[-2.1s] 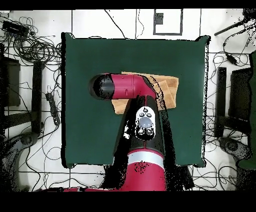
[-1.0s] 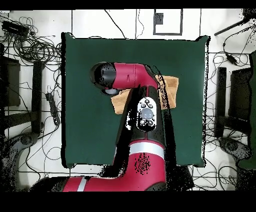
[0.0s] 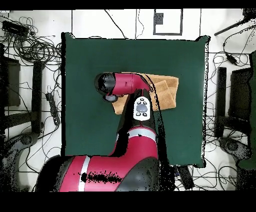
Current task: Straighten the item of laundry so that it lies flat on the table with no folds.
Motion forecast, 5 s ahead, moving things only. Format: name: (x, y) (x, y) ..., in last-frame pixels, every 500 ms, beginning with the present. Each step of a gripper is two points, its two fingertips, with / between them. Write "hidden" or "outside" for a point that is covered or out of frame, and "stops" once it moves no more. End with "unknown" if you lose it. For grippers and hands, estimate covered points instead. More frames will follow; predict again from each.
gripper: (118, 94)/(118, 94) (115, 92)/(115, 92) (114, 91)/(114, 91) (114, 91)/(114, 91) (110, 91)/(116, 92) (109, 91)/(117, 92) (108, 92)/(116, 93) (107, 98)/(114, 99) (106, 100)/(113, 101) (103, 98)/(110, 99) (103, 100)/(110, 100)

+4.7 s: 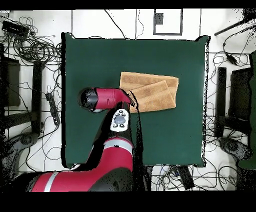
gripper: (102, 99)/(109, 100) (103, 100)/(110, 100) (108, 102)/(115, 101) (109, 102)/(116, 101) stops

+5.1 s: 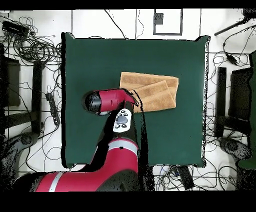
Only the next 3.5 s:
gripper: (111, 101)/(114, 101) (112, 101)/(112, 101) (112, 101)/(112, 101) (114, 103)/(114, 103) (120, 111)/(120, 111) (122, 116)/(122, 116) (120, 116)/(120, 116) (119, 115)/(119, 115)

